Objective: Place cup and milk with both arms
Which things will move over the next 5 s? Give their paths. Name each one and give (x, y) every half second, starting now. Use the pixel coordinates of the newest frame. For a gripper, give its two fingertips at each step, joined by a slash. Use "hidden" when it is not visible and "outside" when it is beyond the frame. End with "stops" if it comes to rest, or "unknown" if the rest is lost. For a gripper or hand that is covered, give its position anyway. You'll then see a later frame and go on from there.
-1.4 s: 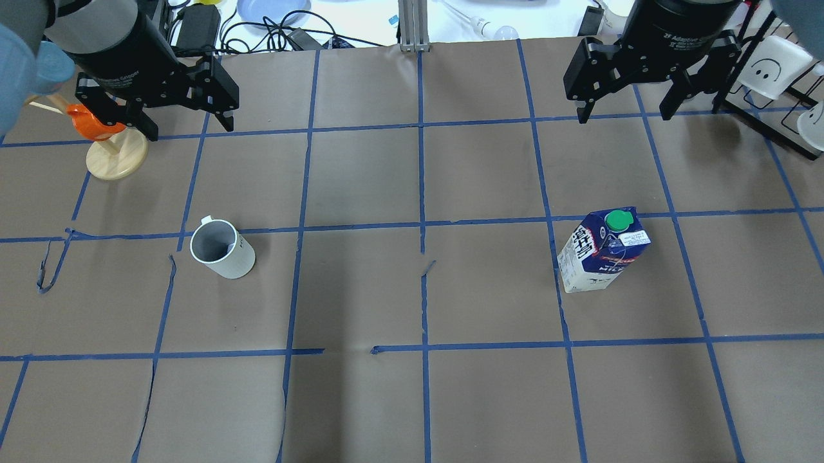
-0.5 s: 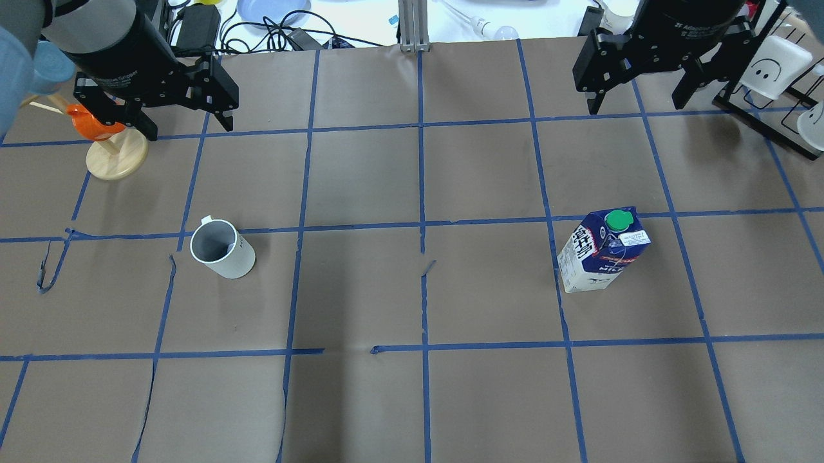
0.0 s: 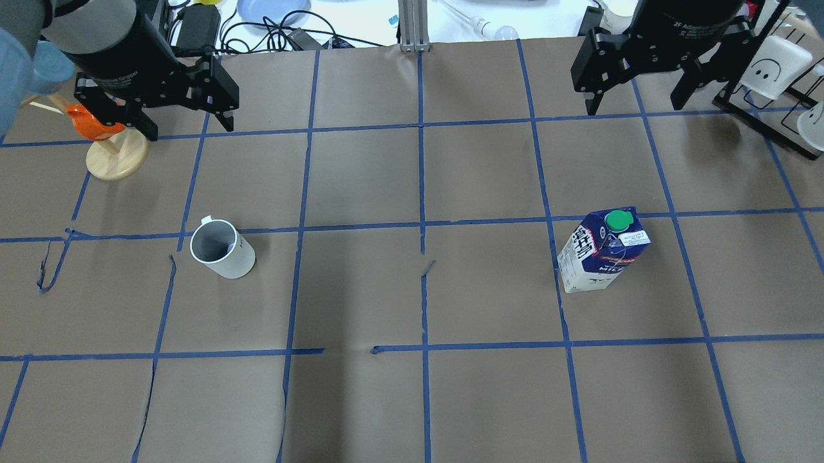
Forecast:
white mug: (223, 248) (223, 248) (223, 248) (223, 248) (223, 248) (223, 248) (223, 248) (232, 235) (267, 181) (356, 163) (388, 168)
robot's left gripper: (159, 135)/(228, 125) (160, 139)/(229, 129) (160, 143)/(228, 133) (143, 171)/(203, 164) (148, 222)/(197, 215) (173, 241)/(218, 234) (195, 245)/(215, 242) (210, 235)/(211, 235) (243, 182)/(245, 181) (333, 164)/(334, 163) (380, 167)/(382, 166)
robot's right gripper: (592, 109)/(671, 104) (590, 111)/(668, 106) (588, 114)/(665, 109) (586, 154)/(654, 147) (597, 205)/(657, 198) (595, 215)/(654, 209) (594, 215)/(653, 209) (600, 185)/(662, 179) (604, 146)/(673, 142) (586, 143)/(656, 141) (587, 136)/(657, 139)

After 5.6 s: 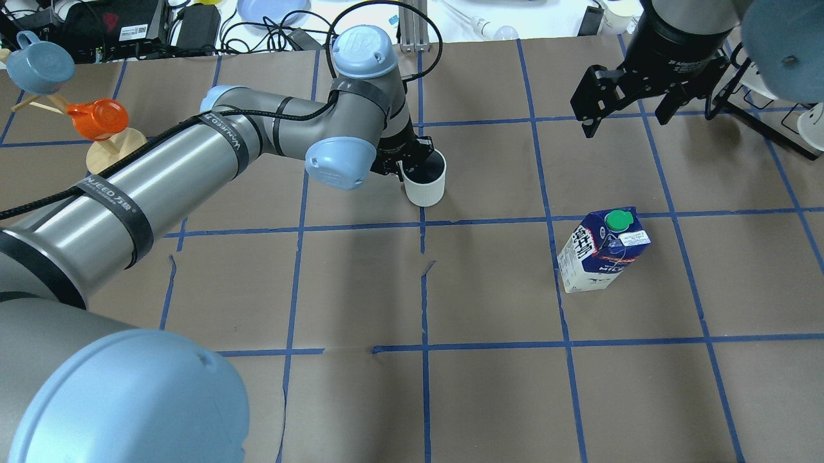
blue and white milk carton: (601, 250) (601, 250) (601, 250) (601, 250) (601, 250) (601, 250) (605, 240) (590, 217) (545, 190) (501, 163) (483, 163)
robot's left gripper: (403, 174)/(405, 173) (362, 162)/(394, 155) (265, 131)/(319, 124) (191, 120)/(255, 112) (163, 115)/(229, 104) (157, 117)/(224, 108) stops
robot's right gripper: (589, 131)/(657, 119) (586, 135)/(654, 127) (582, 168)/(646, 161) (585, 214)/(643, 207) (590, 230)/(647, 225) (593, 242)/(638, 239) (602, 239)/(628, 238) (603, 195)/(629, 193) (559, 143)/(584, 143) (493, 146)/(516, 148) (467, 151)/(490, 154)

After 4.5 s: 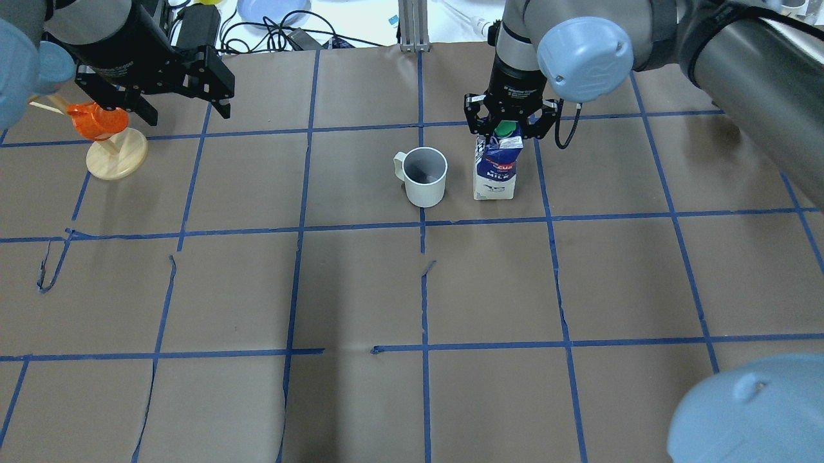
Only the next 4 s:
blue and white milk carton: (497, 161) (482, 163) (467, 165) stops
robot's right gripper: (489, 147)/(513, 149) (466, 151)/(489, 154) (458, 152)/(482, 155) (460, 153)/(486, 156) (460, 155)/(489, 158) (452, 134)/(504, 140) (490, 116)/(552, 121) (553, 123)/(625, 120) (587, 123)/(662, 120)

